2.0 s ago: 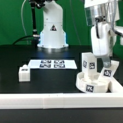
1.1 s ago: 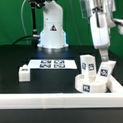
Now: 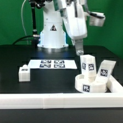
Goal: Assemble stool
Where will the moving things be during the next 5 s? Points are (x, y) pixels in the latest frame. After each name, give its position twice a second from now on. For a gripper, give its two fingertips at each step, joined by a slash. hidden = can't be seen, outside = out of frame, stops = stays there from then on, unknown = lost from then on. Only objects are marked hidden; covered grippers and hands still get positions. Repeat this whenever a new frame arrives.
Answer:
gripper: (77, 51)/(80, 54) (78, 51)/(81, 55) (60, 52)/(64, 55) (54, 54)/(68, 56) (50, 57)/(70, 58) (33, 61)/(55, 61) (21, 62)/(43, 61) (9, 66)/(30, 66) (11, 68)/(32, 67) (14, 66)/(34, 67) (15, 68)/(35, 68)

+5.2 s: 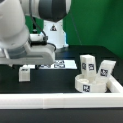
white stool leg: (24, 73) (24, 73) (24, 73) (25, 73) (26, 72) (27, 70) (36, 61) (38, 62) (51, 56) (60, 56) (72, 58)
gripper: (15, 68)/(35, 68) (13, 72)/(32, 73) (15, 72)/(34, 72) (17, 70)/(35, 71) (16, 72)/(33, 72) (20, 71)/(29, 71) (33, 57)/(43, 59) (33, 60)/(44, 62) (49, 51)/(59, 53) (56, 51)/(68, 53) (67, 51)/(78, 52)

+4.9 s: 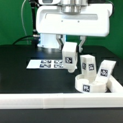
white stool leg: (70, 57) (78, 59) (84, 60) (87, 62) (84, 64) (87, 64) (87, 63) (86, 64) (86, 64) (86, 65) (85, 67)
gripper: (65, 51)/(77, 51) (77, 52)/(89, 52) (84, 52)/(96, 52) (82, 56)/(93, 56) (78, 57)/(90, 57) (82, 58)/(93, 58) (81, 56)/(93, 56) (83, 55)/(94, 55) (80, 57)/(92, 58) (82, 58)/(93, 58) (81, 60)/(92, 61)

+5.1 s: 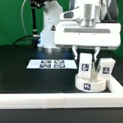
white stool leg: (105, 70) (105, 70) (105, 70) (105, 70) (105, 70) (105, 70) (105, 70) (105, 70) (105, 70) (105, 70) (105, 72)
white stool leg: (87, 66) (87, 66) (87, 66) (87, 66) (87, 66) (87, 66) (87, 66) (87, 66) (87, 66) (89, 66) (92, 67)
gripper: (80, 61)/(92, 61) (79, 60)/(93, 61) (72, 55)/(94, 56) (71, 54)/(94, 55) (72, 56)/(94, 57) (71, 56)/(93, 57) (72, 56)/(94, 57) (71, 58)/(93, 59) (76, 59)/(89, 59) (77, 59)/(88, 59) (76, 58)/(84, 60)

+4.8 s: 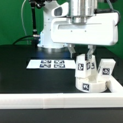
white round stool seat: (91, 83) (93, 86) stops
white stool leg: (106, 71) (104, 75) (105, 75) (101, 76) stops
white stool leg: (89, 66) (95, 68) (96, 68) (97, 68) (98, 69) stops
white stool leg: (83, 67) (84, 67) (86, 68) (84, 68) (84, 69) (85, 70) stops
gripper: (76, 59)/(86, 60) (79, 58)/(83, 60) (81, 58)/(83, 60) (83, 59)/(78, 60) (85, 59)/(77, 61) (89, 51)/(78, 54) (86, 52)/(86, 54) (81, 54)/(92, 55) (75, 54)/(95, 54) (75, 54)/(98, 53) (72, 54)/(94, 53)

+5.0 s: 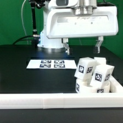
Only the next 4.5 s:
white stool leg: (98, 69) (98, 69) (98, 69) (98, 69) (98, 69) (96, 68) (96, 68) (97, 68) (99, 69) (100, 69)
white stool leg: (85, 70) (85, 70) (85, 70) (85, 70) (85, 70) (82, 70) stops
gripper: (72, 54)/(94, 53) (73, 55)/(94, 53) (74, 57)/(94, 54) (71, 59)/(91, 57) (71, 61)/(90, 59) (75, 61)/(86, 59) (75, 61)/(85, 60) (76, 60)/(88, 61) (79, 60)/(89, 62) (83, 59)/(90, 62)

